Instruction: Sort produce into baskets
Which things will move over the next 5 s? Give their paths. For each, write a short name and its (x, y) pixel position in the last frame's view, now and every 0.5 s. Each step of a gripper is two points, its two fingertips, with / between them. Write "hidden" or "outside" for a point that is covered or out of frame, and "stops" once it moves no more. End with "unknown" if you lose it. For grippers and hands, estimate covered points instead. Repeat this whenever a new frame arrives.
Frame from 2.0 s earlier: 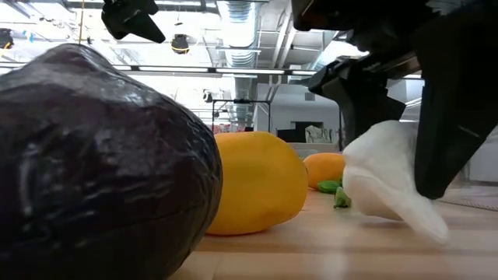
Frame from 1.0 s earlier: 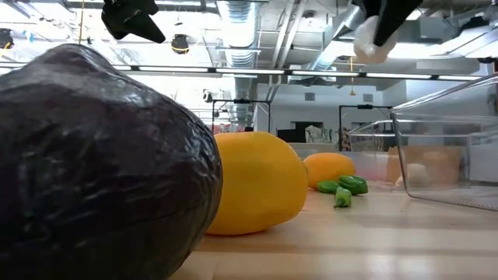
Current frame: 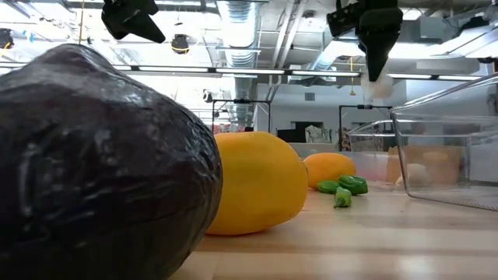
white garlic bulb: (377, 86) (401, 170) stops
light green chili pepper: (342, 198) (342, 198) (342, 198) (342, 198) (342, 198) (342, 198) (340, 197) (330, 197) hidden (135, 51) hidden
green chili pepper: (329, 187) (329, 187) (329, 187) (329, 187) (329, 187) hidden hidden (343, 192) (334, 187) stops
robot's left gripper: (163, 38)/(157, 13) (176, 24)/outside (238, 20)/outside (313, 77)/(321, 59) (339, 153)/(360, 144) (328, 190)/(354, 189) (331, 201)/(353, 204) (334, 203)/(339, 205) (287, 168)/(289, 167) (149, 64)/(146, 60) (8, 30)/(0, 25)
robot's right gripper: (373, 82)/(372, 82) (370, 83)/(370, 82) (368, 83)/(368, 82) (367, 82)/(368, 82) (366, 82)/(367, 82) (363, 82)/(364, 82) (363, 82)/(364, 82) (363, 82)/(364, 82) (363, 82)/(364, 82) (362, 82)/(363, 82) (356, 81)/(359, 82)

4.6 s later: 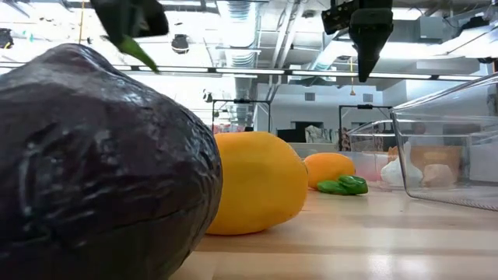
robot's left gripper: (126, 49)/(122, 44) outside outside (14, 75)/outside (118, 35)/(108, 31) (114, 82)/(106, 78) (115, 87)/(107, 83) (115, 87)/(107, 83) (114, 87)/(106, 83) (115, 86)/(107, 82) (124, 76)/(118, 71)
robot's right gripper: (362, 82)/(363, 82) (351, 81)/(355, 82) (313, 60)/(325, 69) (269, 57)/(283, 72) (206, 118)/(231, 124) (212, 164)/(236, 160) (216, 185)/(238, 180) (222, 186)/(231, 184) (226, 186)/(227, 185) (224, 143)/(226, 144) (121, 27)/(123, 30)

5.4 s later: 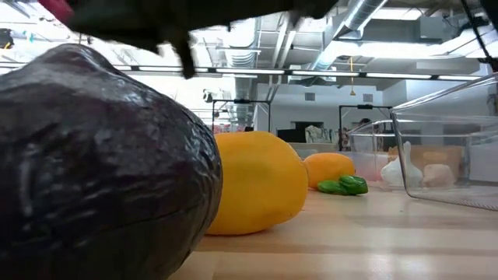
oval orange fruit: (328, 171) (328, 171) (328, 171) (328, 171) (328, 171) (328, 171) (328, 171) (328, 171) (328, 171) (328, 171) (323, 159)
robot's left gripper: (142, 47)/(138, 42) (148, 30)/(143, 25) (148, 30)/(144, 24) (148, 30)/(144, 24) (152, 29)/(149, 23) (165, 43)/(163, 30) (170, 57)/(175, 41) stops
robot's right gripper: (75, 28)/(79, 31) (2, 56)/(7, 60) outside/(16, 65) (70, 46)/(90, 65) (216, 16)/(222, 28) (291, 51)/(295, 59) (292, 75)/(297, 81) (290, 82)/(298, 92) (294, 90)/(306, 102) (302, 116)/(309, 125) (318, 168)/(318, 164)

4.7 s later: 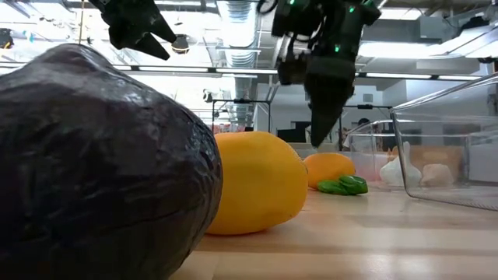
oval orange fruit: (328, 171) (320, 151) (313, 132) (317, 114) (366, 106) (402, 104) hidden hidden hidden hidden hidden
robot's right gripper: (311, 144)/(314, 147) (328, 184)/(327, 176) (327, 181)/(326, 175) (315, 120)/(311, 117) (362, 104)/(365, 98) (401, 115)/(409, 108) (402, 117)/(415, 107) (399, 117)/(412, 107) (352, 100)/(362, 101) (303, 104)/(313, 109) (298, 161)/(307, 158)

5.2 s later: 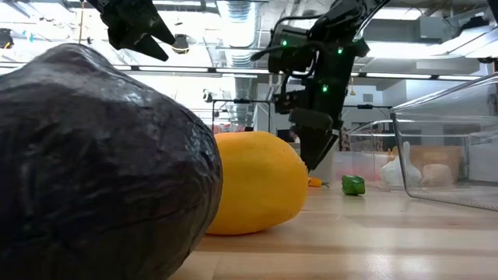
orange chili pepper: (310, 182) (310, 182) (309, 182) (308, 182) hidden (221, 97) (203, 70) (202, 70) hidden hidden hidden
robot's left gripper: (168, 58)/(174, 44) (168, 58)/(174, 44) (168, 58)/(174, 44) (168, 58)/(174, 44) (180, 45)/(179, 27) (200, 61)/(193, 53) (199, 67)/(196, 63) (198, 65)/(198, 65) (198, 64)/(197, 64) (67, 56)/(65, 54) outside
robot's right gripper: (301, 173)/(310, 169) (304, 181)/(314, 178) (309, 192)/(317, 187) (313, 191)/(314, 190) (275, 160)/(277, 161) (212, 92)/(214, 93) (203, 75)/(204, 77) (201, 72)/(202, 75) (200, 69)/(205, 78) (222, 87)/(227, 97) (233, 94)/(238, 104)

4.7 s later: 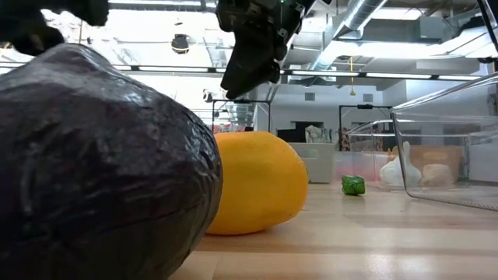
green chili pepper: hidden hidden hidden hidden hidden hidden hidden hidden hidden (180, 89) (144, 53)
robot's left gripper: outside outside (33, 69)/(12, 47) (48, 66)/(29, 43) (58, 67)/(41, 45) (61, 67)/(44, 46) (62, 67)/(45, 46) (63, 67)/(46, 46) (78, 69)/(64, 50) (130, 62)/(117, 51) (132, 61)/(119, 50)
robot's right gripper: (223, 88)/(229, 98) (242, 100)/(248, 109) (269, 136)/(271, 141) (294, 197)/(294, 194) (294, 200)/(294, 198) (287, 198)/(288, 195) (262, 189)/(266, 187) (264, 188)/(265, 187) (266, 182)/(267, 182) (207, 109)/(208, 111) (157, 58)/(158, 61)

